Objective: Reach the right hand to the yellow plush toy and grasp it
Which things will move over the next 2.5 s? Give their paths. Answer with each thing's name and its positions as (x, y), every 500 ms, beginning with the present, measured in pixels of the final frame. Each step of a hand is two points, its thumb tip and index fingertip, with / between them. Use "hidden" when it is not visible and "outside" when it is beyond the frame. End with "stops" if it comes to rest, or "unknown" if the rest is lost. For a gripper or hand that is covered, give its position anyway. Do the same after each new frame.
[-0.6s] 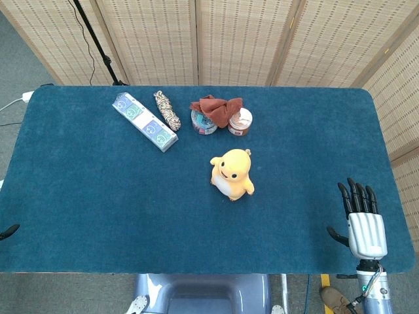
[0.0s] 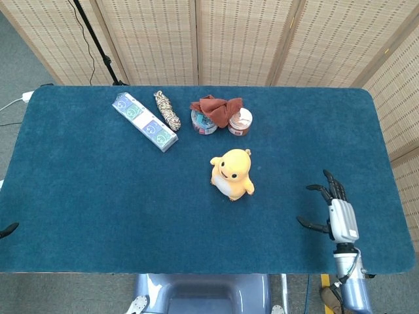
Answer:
left robot hand: (18, 224)/(0, 184) (17, 223)/(0, 183) (14, 222)/(0, 183) (11, 222)/(0, 182) stops
right robot hand: (297, 218)/(307, 188) (264, 211)/(273, 184) (247, 207)/(255, 184) (240, 205)/(248, 187) (240, 200)/(249, 189) (244, 196)/(251, 190)

